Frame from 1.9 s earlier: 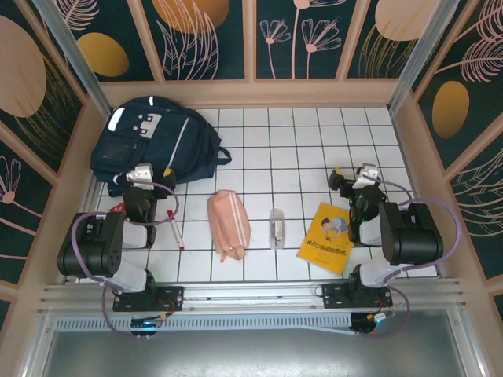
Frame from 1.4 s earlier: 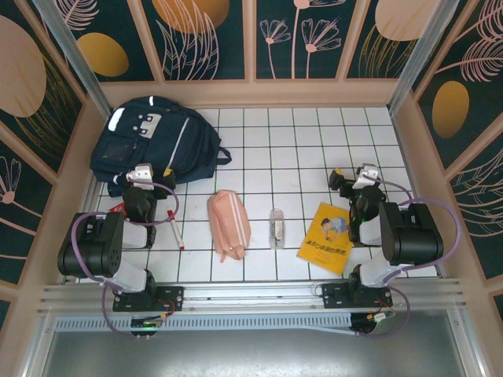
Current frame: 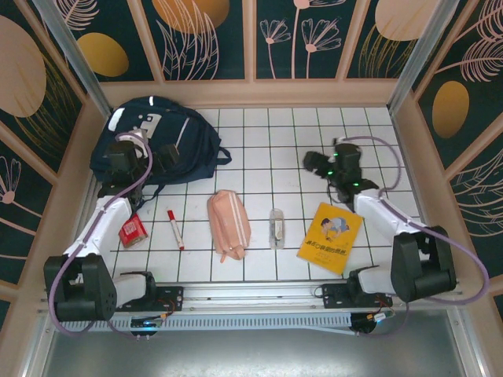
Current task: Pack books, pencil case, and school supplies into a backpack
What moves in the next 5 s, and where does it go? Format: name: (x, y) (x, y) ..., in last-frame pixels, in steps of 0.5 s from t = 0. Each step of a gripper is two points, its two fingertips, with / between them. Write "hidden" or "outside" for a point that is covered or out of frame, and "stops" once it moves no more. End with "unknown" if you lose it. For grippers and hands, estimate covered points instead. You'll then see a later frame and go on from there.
navy blue backpack: (156, 143) (156, 143) (156, 143) (160, 143) (176, 146) (192, 148) (199, 148) (199, 148) (210, 147) (228, 146) (247, 147)
pink pencil case: (229, 224) (229, 224) (229, 224) (229, 225) (231, 228) (232, 232) (233, 233) (233, 233) (233, 235) stops
left gripper: (173, 146)/(176, 151) (181, 159)/(183, 163) (194, 137)/(196, 142) (196, 147)/(198, 149) (206, 150)/(208, 151) (216, 153)/(218, 152) (221, 154)/(223, 151) (221, 153)/(223, 151) (227, 153)/(230, 150) (239, 154)/(242, 150) (253, 160)/(256, 157)
right gripper: (305, 159)/(307, 155) (247, 200)/(247, 196) (244, 192)/(244, 188) (245, 188)/(244, 183) (250, 176)/(245, 169) (255, 165)/(247, 154) (258, 157)/(248, 146) (257, 148)/(247, 139) (263, 145)/(255, 139) (274, 150)/(271, 146) (288, 165)/(285, 161)

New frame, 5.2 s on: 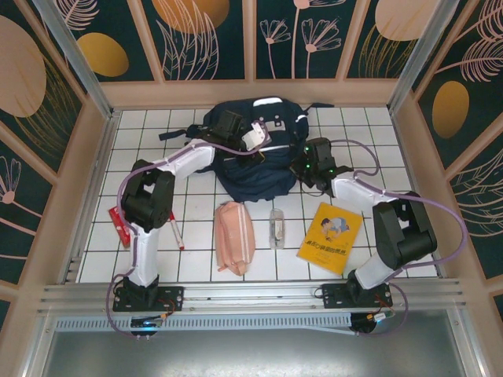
navy blue backpack: (255, 148) (254, 148) (254, 148) (254, 148) (254, 148) (254, 148) (248, 146) (243, 149) (240, 155) stops
left gripper: (259, 163)/(262, 159) (246, 178)/(248, 178) (234, 194)/(235, 197) (239, 172)/(239, 176) (289, 151)/(289, 145) (292, 170)/(297, 161) (277, 175)/(279, 171) (263, 175)/(266, 172) (249, 174)/(251, 171) (245, 174)/(248, 171) (245, 169)/(248, 167)
right gripper: (293, 170)/(291, 167) (275, 191)/(274, 187) (257, 212)/(256, 206) (283, 184)/(282, 177) (333, 159)/(332, 153) (328, 160)/(325, 155) (331, 166)/(322, 156) (315, 173)/(307, 163) (286, 180)/(284, 173) (281, 178)/(281, 174) (284, 176)/(283, 173)

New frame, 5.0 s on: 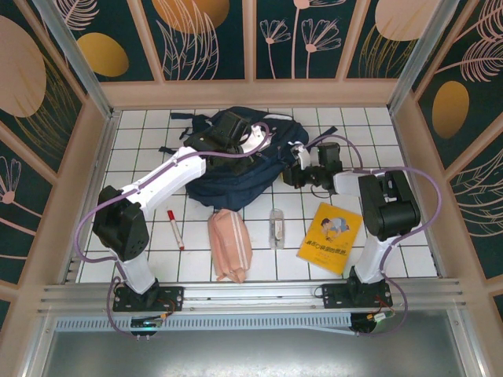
navy blue backpack: (242, 156) (246, 153) (251, 149) (256, 149) (256, 151) stops
left gripper: (245, 170)/(248, 167) (247, 165)/(249, 163) (248, 162)/(250, 160) (252, 163)/(254, 160) (253, 163)/(255, 160) (255, 163)/(257, 160) (256, 162)/(258, 160) (258, 161)/(260, 159) stops
right gripper: (284, 176)/(283, 173) (284, 178)/(284, 175) (279, 186)/(278, 183) (282, 194)/(281, 191) (294, 200)/(293, 195) (291, 199)/(291, 194) (289, 193)/(289, 188) (288, 184)/(289, 180) (289, 176)/(290, 173) (286, 178)/(286, 174) (286, 178)/(286, 174)

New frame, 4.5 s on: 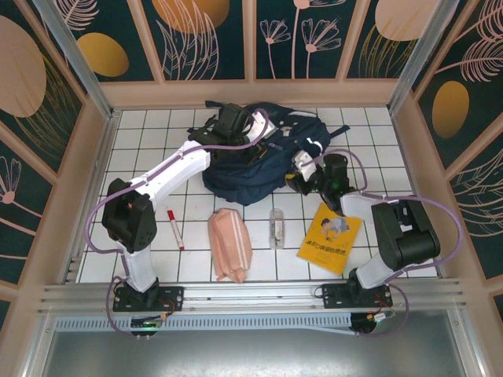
left gripper: (259, 159)/(262, 157) (260, 160)/(262, 157) (260, 160)/(262, 158) (260, 160)/(263, 158) (261, 161)/(263, 159) (262, 163)/(264, 161) (254, 167)/(257, 162) (243, 187)/(243, 181) (240, 199)/(240, 194) (243, 199)/(244, 194) (246, 199)/(248, 194)
right gripper: (286, 178)/(286, 174) (286, 178)/(286, 174) (286, 177)/(286, 173) (283, 179)/(283, 175) (271, 189)/(270, 185) (256, 199)/(255, 195) (246, 207)/(246, 197) (259, 210)/(261, 186) (268, 205)/(270, 180) (267, 196)/(268, 179) (265, 187)/(265, 179)

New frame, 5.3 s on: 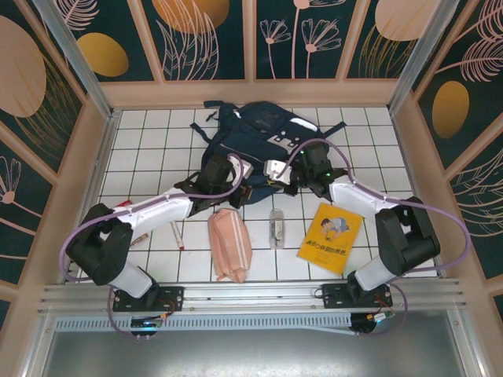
navy blue backpack: (263, 152) (268, 154) (272, 158) (275, 160) (279, 163) (279, 164) (276, 165) (273, 166) stops
left gripper: (246, 199)/(249, 194) (235, 196)/(238, 192) (240, 196)/(244, 192) (233, 192)/(236, 188) (231, 189)/(234, 185) (226, 184)/(229, 179) (216, 176)/(220, 171) (207, 167)/(210, 163) (217, 173)/(221, 168) (240, 187)/(244, 180) (285, 208)/(284, 194)
right gripper: (268, 184)/(267, 180) (274, 196)/(274, 192) (255, 195)/(255, 191) (253, 198)/(252, 194) (252, 197)/(251, 193) (253, 196)/(253, 193) (255, 198)/(254, 194) (257, 200)/(256, 196) (278, 195)/(278, 190) (312, 185)/(312, 178) (339, 207)/(337, 199)

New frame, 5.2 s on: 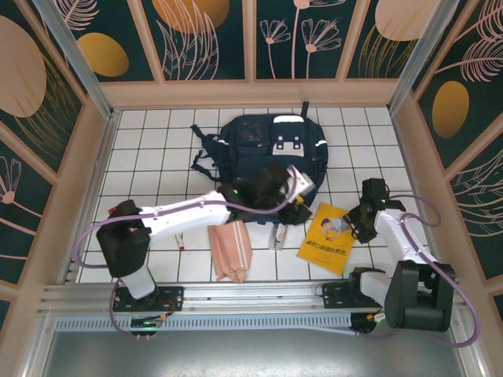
yellow book: (330, 238) (331, 229) (331, 222) (333, 219) (333, 216) (333, 213) (336, 211) (335, 211) (334, 211) (324, 195) (279, 144)
left gripper: (308, 218)/(303, 201) (321, 240)/(323, 232) (324, 229)/(326, 222) (326, 225)/(329, 218) (328, 221)/(331, 214) (330, 218)/(333, 210) (331, 216)/(334, 207) (326, 213)/(327, 198) (328, 209)/(330, 198) (324, 192)/(324, 187) (277, 145)/(277, 141)
right gripper: (347, 225)/(344, 217) (352, 225)/(350, 217) (353, 219)/(350, 214) (354, 215)/(351, 210) (353, 211)/(350, 207) (353, 208)/(351, 204) (356, 207)/(353, 203) (354, 205)/(351, 201) (350, 202)/(347, 198) (340, 197)/(335, 189) (320, 185)/(310, 165)

